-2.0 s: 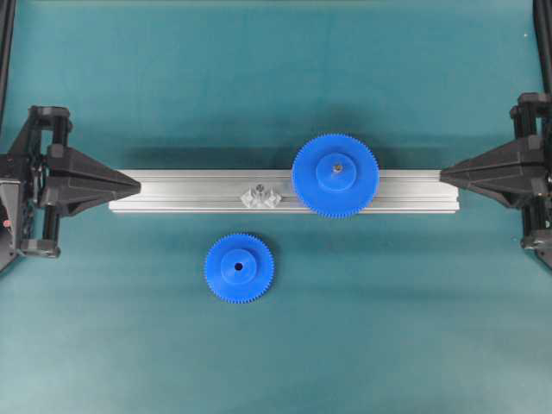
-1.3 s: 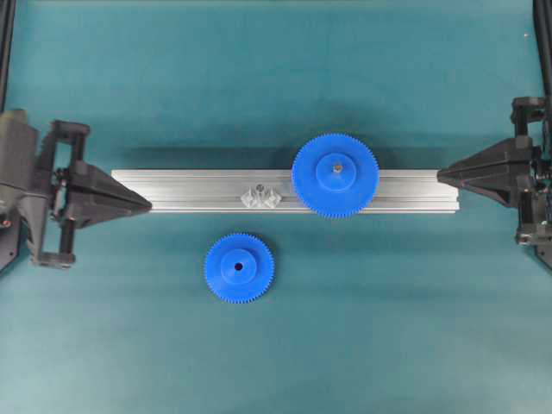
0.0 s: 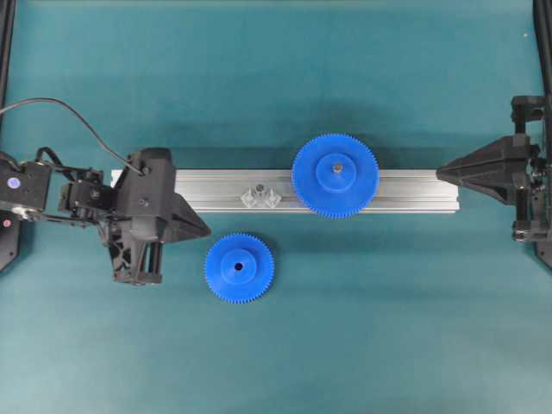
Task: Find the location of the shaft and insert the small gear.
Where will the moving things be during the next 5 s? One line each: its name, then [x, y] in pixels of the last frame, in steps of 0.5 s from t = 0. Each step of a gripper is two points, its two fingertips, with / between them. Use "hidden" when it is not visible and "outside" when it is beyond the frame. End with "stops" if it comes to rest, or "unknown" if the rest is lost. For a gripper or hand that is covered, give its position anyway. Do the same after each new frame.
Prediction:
robot's left gripper: [206, 233]/[205, 236] [218, 241]/[217, 245] [230, 252]/[230, 255] [237, 262]/[237, 266] [238, 266]/[238, 269] [242, 266]/[242, 270] [243, 266]/[243, 270] [245, 243]/[241, 293] [246, 240]/[242, 296] [246, 241]/[242, 296] [247, 236]/[244, 290]

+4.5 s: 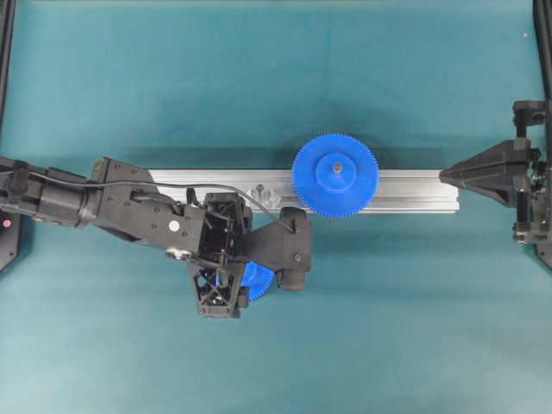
small blue gear: [239, 268] [239, 268] [239, 268] [239, 268] [239, 268] [239, 268] [239, 268] [239, 268] [239, 268] [231, 265] [235, 251]
robot's left gripper: [246, 241]/[242, 296] [247, 236]/[244, 290] [247, 237]/[244, 292] [246, 239]/[243, 294] [245, 241]/[241, 294] [245, 241]/[242, 294] [243, 243]/[240, 291] [241, 249]/[239, 288] [241, 249]/[239, 288] [238, 248]/[235, 286] [243, 239]/[238, 280]

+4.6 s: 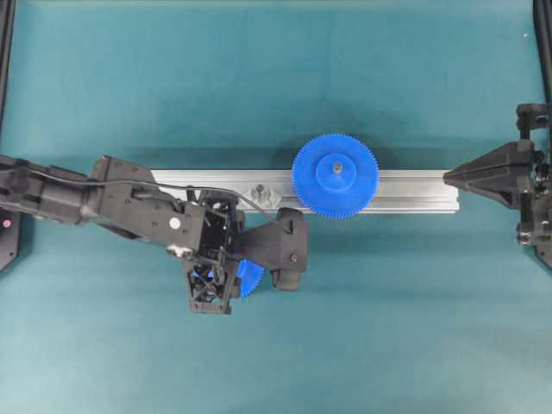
small blue gear: [229, 264] [237, 248] [246, 228] [257, 204] [264, 189] [266, 188] [263, 190] [263, 191] [263, 190] stops
robot's left gripper: [235, 246]/[231, 285] [243, 235]/[238, 276] [255, 199]/[248, 242] [266, 172]/[258, 216] [269, 162]/[262, 205] [273, 165]/[266, 207] [270, 170]/[263, 211] [268, 173]/[261, 213] [264, 163]/[258, 202] stops

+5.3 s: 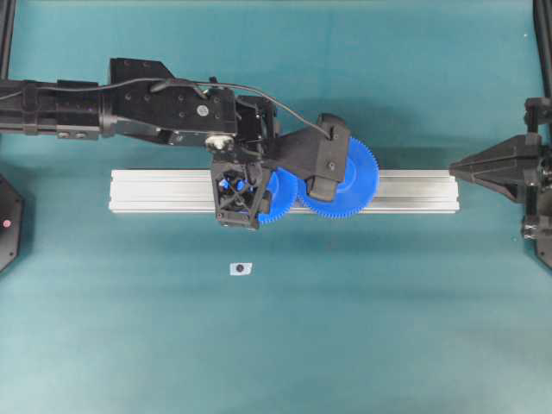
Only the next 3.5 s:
robot's left gripper: [265, 163]/[259, 202] [267, 158]/[259, 205] [271, 150]/[263, 206] [277, 153]/[270, 211] [275, 155]/[268, 213] [273, 153]/[266, 212] [269, 151]/[261, 210] [268, 148]/[262, 208]

